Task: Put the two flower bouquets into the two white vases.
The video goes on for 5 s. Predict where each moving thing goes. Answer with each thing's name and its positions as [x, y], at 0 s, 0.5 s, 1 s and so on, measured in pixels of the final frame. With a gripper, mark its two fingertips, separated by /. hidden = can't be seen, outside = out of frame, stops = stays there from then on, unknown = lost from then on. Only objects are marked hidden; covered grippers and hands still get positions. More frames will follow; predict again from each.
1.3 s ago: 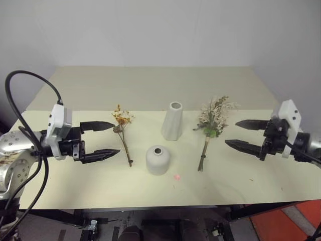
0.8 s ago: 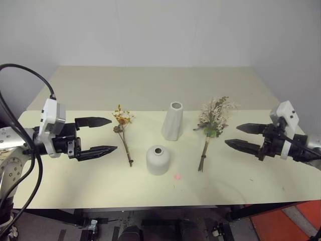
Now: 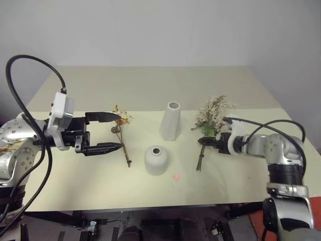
pink and cream flower bouquet: [209, 126] [206, 104] [210, 59] [197, 37] [181, 35] [173, 47] [169, 65] [172, 69] [176, 71] [176, 70] [181, 71]
yellow and orange flower bouquet: [121, 132] [117, 132] [117, 132] [117, 132] [116, 133] [116, 133] [116, 133] [119, 132] [121, 131] [119, 117] [128, 64]
left gripper: [121, 117]/[124, 145] [122, 117]/[126, 144] [123, 114]/[126, 139] [123, 110]/[128, 134] [120, 105]/[127, 129] [114, 103]/[123, 125] [112, 102]/[122, 124] [116, 116]/[124, 131] [121, 131]/[126, 139] [115, 122]/[118, 125] [129, 87]/[131, 90]
right gripper: [201, 142]/[198, 141] [194, 120]/[192, 119] [201, 83]/[198, 82] [188, 56]/[185, 56] [172, 48]/[170, 48] [168, 60]/[162, 61] [178, 80]/[161, 83] [193, 101]/[181, 113] [207, 122]/[203, 143] [211, 125]/[207, 145] [212, 128]/[209, 147]

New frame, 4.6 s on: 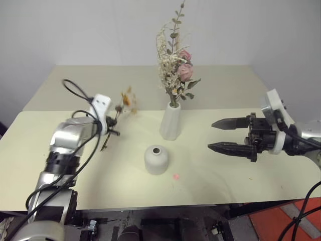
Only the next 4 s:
pink and cream flower bouquet: [176, 70] [182, 71] stops
yellow and orange flower bouquet: [118, 115] [129, 56] [157, 65] [175, 85] [177, 88] [178, 91] [173, 99] [167, 108] [163, 115]
left gripper: [114, 120]/[116, 123] [131, 82]/[133, 84] [160, 92]/[162, 94] [170, 108]/[172, 111] [171, 111]/[173, 113] [173, 112]/[175, 115] [159, 118]/[162, 125] [141, 125]/[146, 138] [117, 127]/[125, 146]
right gripper: [211, 125]/[207, 146] [213, 129]/[209, 147] [211, 138]/[209, 156] [210, 139]/[209, 158] [210, 141]/[209, 161] [211, 140]/[210, 160] [211, 139]/[210, 159] stops

